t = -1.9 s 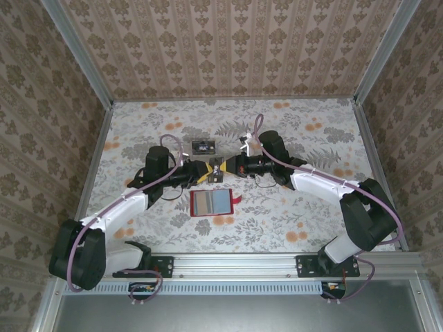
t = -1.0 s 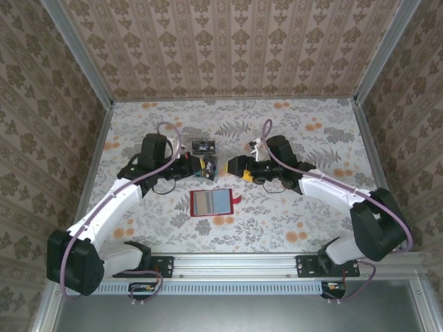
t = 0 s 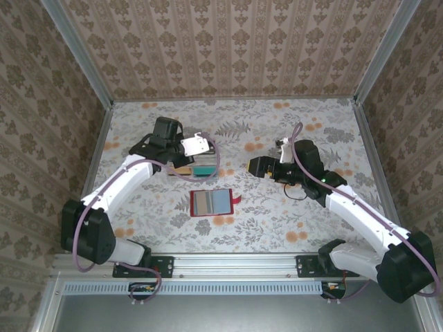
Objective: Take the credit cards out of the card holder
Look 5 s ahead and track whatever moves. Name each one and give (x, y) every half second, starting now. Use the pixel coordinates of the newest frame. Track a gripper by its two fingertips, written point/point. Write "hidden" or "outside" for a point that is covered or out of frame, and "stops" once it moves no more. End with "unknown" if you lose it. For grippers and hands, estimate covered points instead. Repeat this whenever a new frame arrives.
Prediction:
robot's left gripper: (193, 150)/(193, 150) (198, 147)/(198, 147) (201, 148)/(201, 148) (203, 149)/(203, 149) (202, 146)/(202, 148) (201, 140)/(202, 146) (198, 135)/(199, 142) (190, 121)/(199, 138) (146, 124)/(174, 130) (158, 174)/(175, 171) (187, 204)/(197, 200)
robot's right gripper: (248, 166)/(264, 170) (250, 165)/(266, 170) (249, 166)/(266, 171) (249, 165)/(266, 171) (249, 164)/(266, 170) (249, 164)/(265, 170) (248, 164)/(264, 170) (247, 168)/(262, 174) (226, 182)/(242, 181) (223, 198)/(229, 197) (226, 203)/(230, 202)

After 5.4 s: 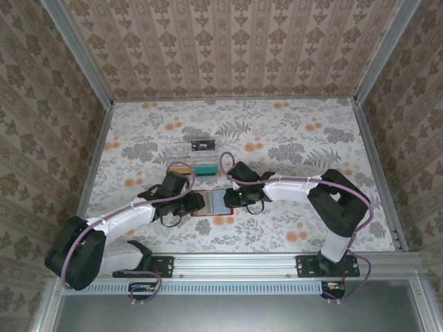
orange card: (203, 203) (204, 203) (206, 201) (210, 198) (209, 199) (207, 200) (206, 200) (206, 200) (209, 199) (212, 198) (216, 196)
robot's left gripper: (193, 207)/(202, 204) (198, 206)/(206, 203) (199, 206)/(213, 200) (205, 200)/(219, 196) (198, 200)/(212, 196) (201, 198)/(202, 198) (199, 204)/(199, 204) stops
robot's right gripper: (227, 203)/(230, 203) (227, 203)/(230, 203) (227, 203)/(230, 203) (226, 203)/(230, 203) (228, 199)/(234, 198) (219, 193)/(224, 193) (214, 199)/(218, 199) (213, 201)/(216, 201) (218, 200)/(218, 200) (216, 197)/(221, 198) (223, 196)/(223, 196)

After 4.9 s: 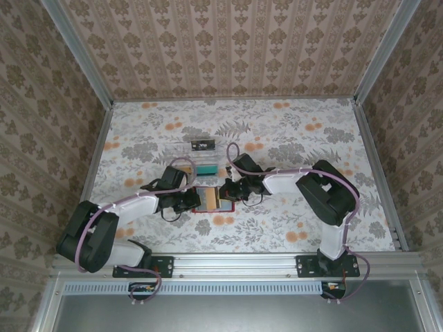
orange card: (213, 198) (228, 187) (221, 177) (215, 167) (210, 167) hidden hidden hidden hidden hidden hidden
robot's left gripper: (199, 203)/(199, 203) (193, 199)/(201, 195) (205, 172)/(209, 168) (211, 169)/(212, 166) (210, 169)/(210, 169) (188, 163)/(188, 163) (182, 171)/(182, 171) (182, 173)/(182, 173) (180, 173)/(180, 173) (180, 169)/(181, 171) (179, 164)/(180, 173)
robot's right gripper: (220, 197)/(220, 197) (233, 186)/(233, 187) (226, 172)/(226, 172) (221, 167)/(221, 167) (219, 167)/(228, 172) (225, 167)/(240, 172) (233, 165)/(248, 170) (236, 164)/(252, 169) stops

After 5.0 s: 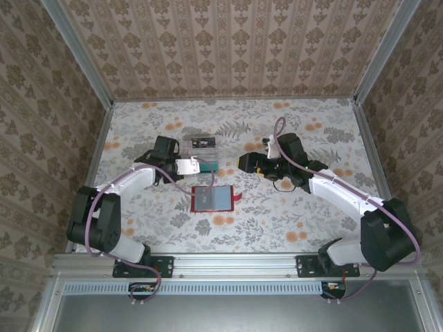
robot's left gripper: (179, 164)/(180, 173) (177, 157)/(179, 166) (170, 142)/(180, 164) (137, 136)/(164, 143) (152, 173)/(169, 169) (184, 196)/(194, 192) (195, 202)/(203, 199) (197, 203)/(205, 200) (207, 199)/(214, 196) (201, 199)/(209, 195) (198, 203)/(207, 199)
robot's right gripper: (238, 164)/(254, 170) (238, 164)/(254, 170) (237, 164)/(253, 170) (228, 173)/(243, 175) (223, 191)/(228, 191) (226, 198)/(230, 198) (226, 199)/(229, 199) (226, 199)/(229, 199) (226, 199)/(229, 199) (228, 197)/(234, 197) (231, 198)/(237, 198)

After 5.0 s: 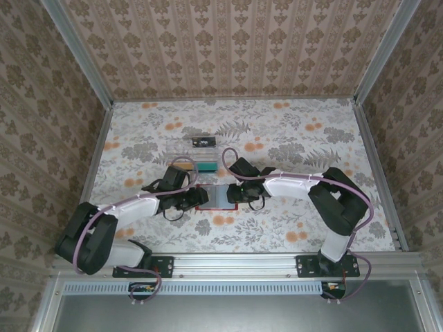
robot's left gripper: (198, 203)/(207, 199) (201, 202)/(209, 199) (200, 198)/(208, 195) (201, 200)/(209, 197) (205, 199)/(213, 196) (202, 196)/(210, 193) (199, 198)/(207, 195) (200, 201)/(208, 197) (206, 200)/(215, 196) (213, 193)/(223, 190) (225, 192)/(233, 190)
robot's right gripper: (231, 198)/(237, 198) (231, 199)/(237, 198) (231, 199)/(237, 198) (231, 199)/(237, 198) (231, 198)/(237, 198) (231, 199)/(237, 198) (231, 199)/(237, 198) (231, 199)/(237, 198) (231, 199)/(237, 198) (232, 199)/(238, 198) (240, 194)/(247, 194)

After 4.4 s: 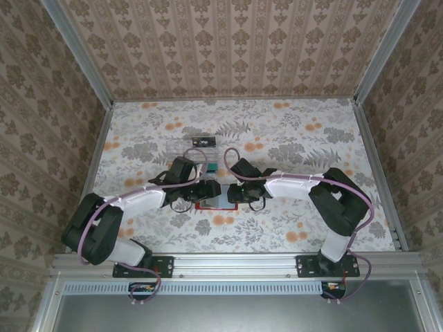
robot's left gripper: (211, 196)/(221, 192) (224, 194)/(232, 191) (222, 187)/(227, 185) (209, 193)/(209, 193) (209, 198)/(209, 198) (209, 198)/(209, 198) (208, 198)/(208, 198) stops
robot's right gripper: (231, 199)/(237, 198) (239, 196)/(247, 196) (240, 193)/(247, 193) (228, 192)/(232, 193) (223, 198)/(226, 199) (222, 198)/(222, 198) (227, 198)/(228, 198) (224, 197)/(227, 198) (220, 195)/(223, 196) (221, 198)/(223, 198) (224, 197)/(225, 198)

